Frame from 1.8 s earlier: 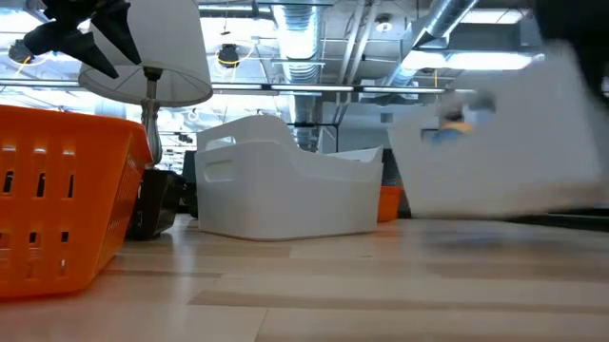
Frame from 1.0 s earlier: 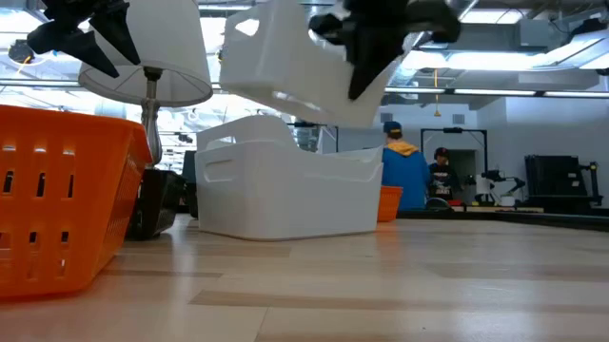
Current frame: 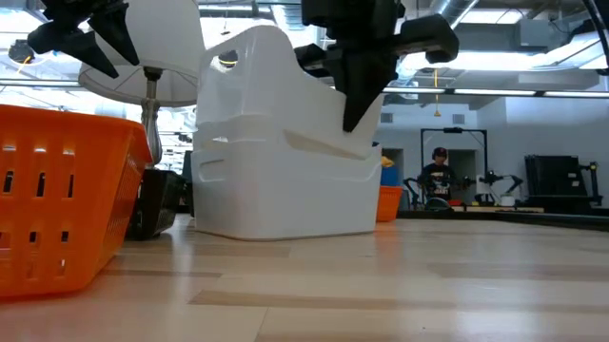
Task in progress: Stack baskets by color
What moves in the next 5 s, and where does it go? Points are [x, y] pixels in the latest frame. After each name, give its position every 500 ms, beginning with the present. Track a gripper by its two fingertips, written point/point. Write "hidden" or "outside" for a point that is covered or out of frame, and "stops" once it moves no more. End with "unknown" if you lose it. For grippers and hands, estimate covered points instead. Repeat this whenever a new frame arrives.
white plastic bin: [285, 103] [284, 127] [285, 152] [285, 156] [285, 156] [297, 156] [358, 161] [396, 167] [434, 173] [442, 174] [442, 174]
nested pair of white plastic bins: [285, 183] [285, 183] [285, 182] [285, 182] [285, 182] [297, 182] [358, 185] [396, 188] [434, 190] [442, 191] [442, 191]
robot's left gripper: [118, 77]/[136, 65] [118, 77]/[136, 65] [117, 77]/[135, 65] [116, 85]/[134, 73] [118, 100]/[134, 92] [115, 98]/[132, 90] [116, 98]/[131, 89] [116, 98]/[131, 90] [109, 99]/[120, 90] stops
robot's right gripper: [347, 131]/[347, 131] [347, 135]/[339, 135] [351, 116]/[330, 120] [291, 53]/[290, 69] [322, 125]/[335, 127] [382, 175]/[385, 166] [422, 159]/[423, 147] [452, 147]/[452, 131] [403, 105]/[418, 101] [323, 127]/[340, 128] [329, 189]/[345, 186]

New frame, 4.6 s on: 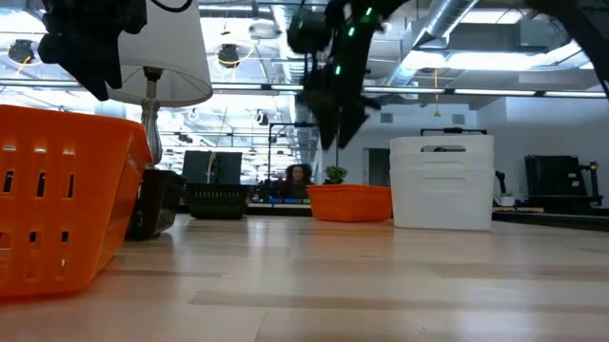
orange slotted basket: [355, 203] [356, 203] [338, 202] stops
black slotted basket: [119, 202] [119, 202] [119, 202] [119, 202] [119, 202] [119, 202] [126, 203] [139, 203] [203, 131] [226, 129] [224, 142]
robot's left gripper: [105, 100]/[116, 88] [105, 100]/[116, 89] [107, 99]/[117, 89] [96, 99]/[105, 86] [81, 100]/[89, 86] [68, 95]/[78, 80] [71, 95]/[82, 80] [72, 95]/[83, 80] [80, 95]/[91, 82] [86, 95]/[98, 83] [86, 95]/[98, 83]
robot's right gripper: [323, 148]/[340, 146] [328, 193]/[343, 191] [332, 208]/[344, 207] [311, 128]/[328, 135] [199, 90]/[220, 109] [150, 146]/[174, 158] [163, 182]/[182, 189] [188, 188]/[189, 189] [254, 120]/[254, 121] [253, 129]/[253, 129] [247, 139]/[247, 139]

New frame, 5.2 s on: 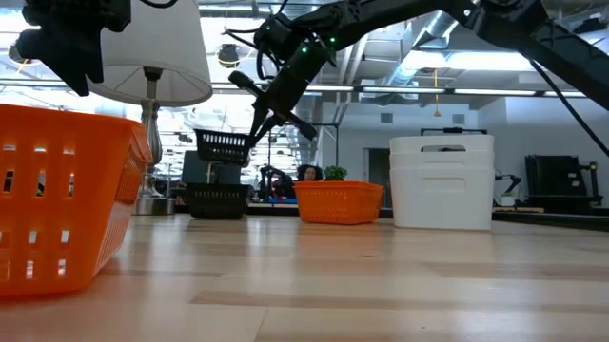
black slotted basket: [224, 147] [228, 153] [216, 167] [214, 177] [215, 186] [215, 195] stops
orange slotted basket: [55, 198] [55, 198] [55, 198] [55, 198] [55, 198] [55, 198] [55, 198] [55, 198] [55, 198] [61, 198] [68, 198]
robot's right gripper: [249, 140]/[249, 140] [254, 144]/[254, 144] [242, 157]/[243, 158] [242, 158]/[247, 161] [240, 154]/[252, 161] [213, 100]/[231, 118] [158, 94]/[190, 118] [126, 109]/[175, 139] [127, 105]/[186, 139] [126, 138]/[187, 169] [139, 169]/[197, 193]

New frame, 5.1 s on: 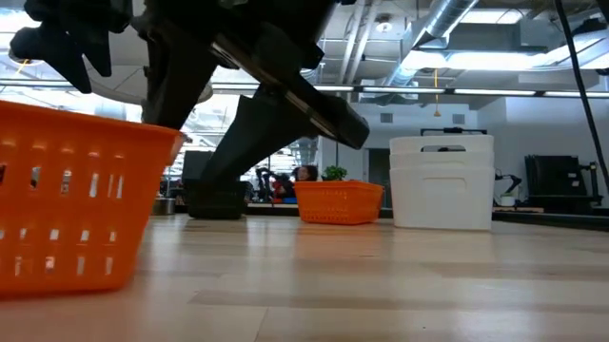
orange slotted basket: [69, 198] [93, 167] [117, 135] [240, 86] [337, 70] [354, 102] [346, 130] [346, 144] [344, 159] [345, 164] [343, 185]
robot's left gripper: [88, 92]/[105, 77] [90, 92]/[106, 77] [89, 92]/[105, 77] [92, 92]/[106, 77] [114, 87]/[127, 71] [128, 84]/[147, 69] stops
robot's right gripper: [142, 173]/[199, 197] [185, 196]/[190, 198] [179, 141]/[180, 142] [291, 62]/[291, 62] [357, 61]/[357, 61] [356, 107]/[356, 107] [349, 138]/[349, 138] [349, 150]/[349, 150] [349, 164]/[349, 165] [352, 172]/[353, 173] [352, 173]/[354, 177]

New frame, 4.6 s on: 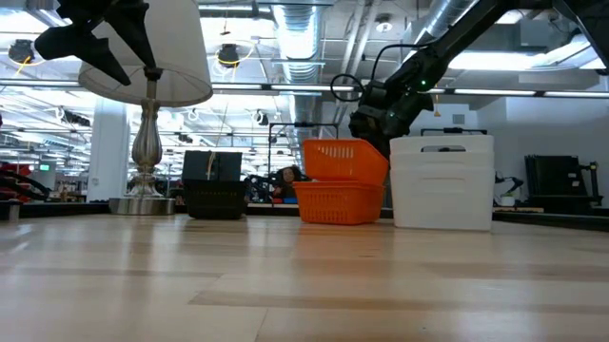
orange slotted basket: [345, 164] [342, 191] [342, 198] stops
robot's left gripper: [129, 83]/[151, 68] [129, 83]/[151, 68] [131, 83]/[153, 67] [179, 0]/outside outside outside [141, 39]/[125, 5] [154, 77]/[138, 46] [157, 83]/[143, 55] [158, 83]/[145, 59] [159, 80]/[146, 64]
robot's right gripper: [352, 172]/[353, 173] [351, 172]/[354, 177] [342, 146]/[349, 157] [344, 38]/[347, 54] outside outside [491, 16]/[476, 41] [477, 61]/[465, 84] [470, 101]/[464, 117] [471, 104]/[464, 118] [472, 110]/[465, 124]

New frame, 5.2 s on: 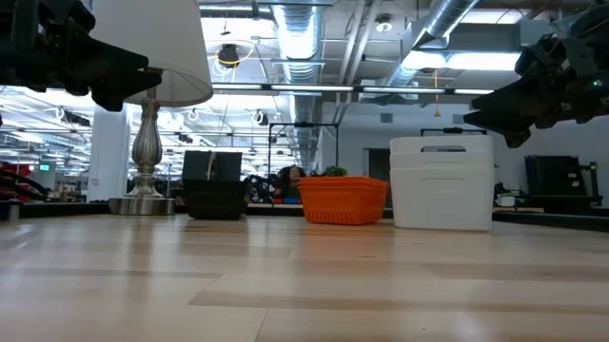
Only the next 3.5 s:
robot's left gripper: [159, 80]/[146, 65] [157, 78]/[141, 60] [137, 68]/[101, 50] [140, 84]/[107, 65] stops

